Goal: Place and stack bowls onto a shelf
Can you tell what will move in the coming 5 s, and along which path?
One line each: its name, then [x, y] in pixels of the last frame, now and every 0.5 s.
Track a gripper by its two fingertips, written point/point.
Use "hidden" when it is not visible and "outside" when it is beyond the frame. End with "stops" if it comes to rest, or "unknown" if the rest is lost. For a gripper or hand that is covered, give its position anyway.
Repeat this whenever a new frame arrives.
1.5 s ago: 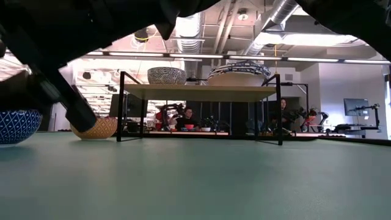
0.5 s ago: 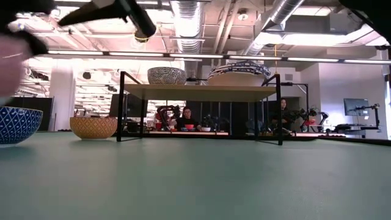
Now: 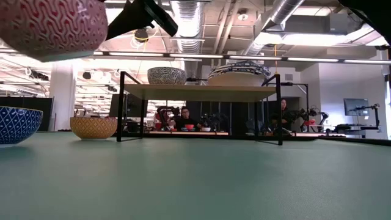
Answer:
red patterned bowl: [50, 26] [107, 32] [164, 39] [174, 58] [173, 65] stops
yellow patterned bowl: [93, 128] [93, 128] [93, 128] [93, 128] [93, 128] [93, 128] [93, 126] [91, 122] [89, 117] [106, 85] [132, 40]
robot's left gripper: [78, 35]/[78, 35] [95, 22]/[94, 20] [103, 9]/[105, 5] [96, 49]/[100, 47] [98, 67]/[103, 67] [95, 70]/[101, 70] [76, 99]/[82, 101] [71, 122]/[78, 122] [75, 123]/[75, 123] [85, 72]/[85, 72] [119, 25]/[119, 25]
robot's right gripper: [91, 34]/[111, 47] [117, 55]/[119, 57] [179, 44]/[180, 45] [182, 61]/[183, 62] [179, 69]/[181, 70] [176, 57]/[185, 64] [185, 34]/[193, 43] [198, 23]/[205, 32] [198, 23]/[205, 32] [189, 13]/[196, 23] outside

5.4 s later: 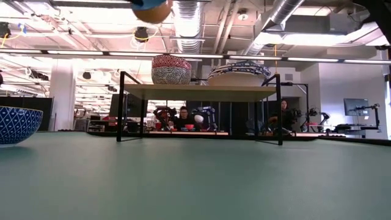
yellow patterned bowl: [152, 7] [156, 10] [170, 16] [171, 32] [173, 47] [174, 58] [172, 62] [172, 62] [175, 57] stops
blue patterned bowl: [10, 126] [10, 126] [10, 126] [10, 126] [10, 126] [10, 126] [10, 126] [10, 126] [10, 126] [10, 126] [21, 115]
robot's left gripper: [142, 3]/[142, 3] outside outside outside [144, 18]/[147, 16] [141, 29]/[144, 26] [116, 30]/[119, 27] [85, 64]/[88, 63] [67, 77]/[70, 76] [29, 108]/[30, 106] [22, 117]/[21, 115]
robot's right gripper: outside [170, 8]/[177, 12] [180, 18]/[181, 19] [183, 38]/[184, 38] [186, 57]/[187, 58] [182, 60]/[184, 62] [179, 56]/[186, 62] [166, 49]/[172, 54] [163, 54]/[169, 59] [167, 12]/[173, 19] [165, 8]/[172, 16]

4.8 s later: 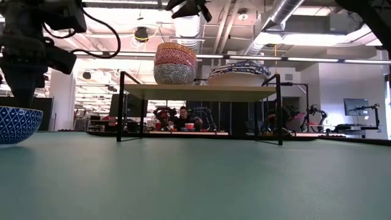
blue patterned bowl: [10, 126] [38, 98] [67, 71] [135, 26] [149, 23] [157, 10] [169, 11] [175, 26] [176, 35] [177, 43] [178, 51]
robot's left gripper: [25, 108]/[24, 106] [21, 119]/[21, 119] [67, 80]/[67, 80] [126, 24]/[127, 24] [144, 14]/[144, 14] outside outside [154, 6]/[154, 6] [158, 42]/[158, 42] [162, 66]/[162, 66] [159, 70]/[159, 70]
robot's right gripper: [166, 9]/[173, 17] [163, 4]/[169, 13] outside/[168, 8] outside/[168, 7] [167, 9]/[177, 18] [170, 13]/[177, 20] [177, 22]/[178, 23] [186, 36]/[187, 37] [199, 48]/[200, 49] [194, 53]/[195, 54] [187, 61]/[189, 62]

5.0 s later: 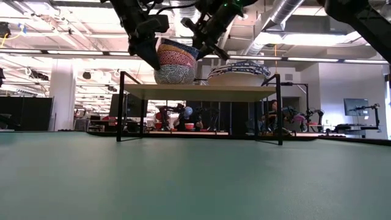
robot's left gripper: [159, 70]/[159, 70] [151, 74]/[151, 74] [138, 43]/[138, 43] [132, 34]/[132, 34] [138, 38]/[138, 38] [132, 18]/[132, 18] outside outside [120, 10]/[120, 10] [121, 7]/[121, 7] [107, 15]/[107, 15]
robot's right gripper: [187, 61]/[189, 62] [186, 59]/[189, 62] [181, 52]/[187, 59] [189, 49]/[195, 55] [188, 51]/[195, 56] [199, 19]/[204, 25] outside outside outside outside outside

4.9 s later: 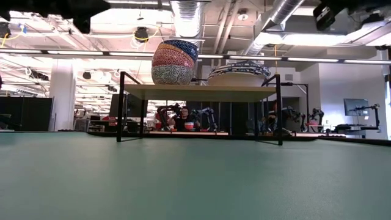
robot's left gripper: [112, 6]/[112, 6] [102, 19]/[102, 19] [112, 38]/[112, 38] [109, 42]/[109, 42] [101, 52]/[101, 52] [104, 60]/[104, 60] [99, 60]/[99, 60] stops
robot's right gripper: outside [323, 4]/[323, 4] [329, 10]/[328, 10] [325, 25]/[325, 25] [326, 34]/[325, 34] [326, 38]/[325, 39] [325, 42]/[325, 43] stops

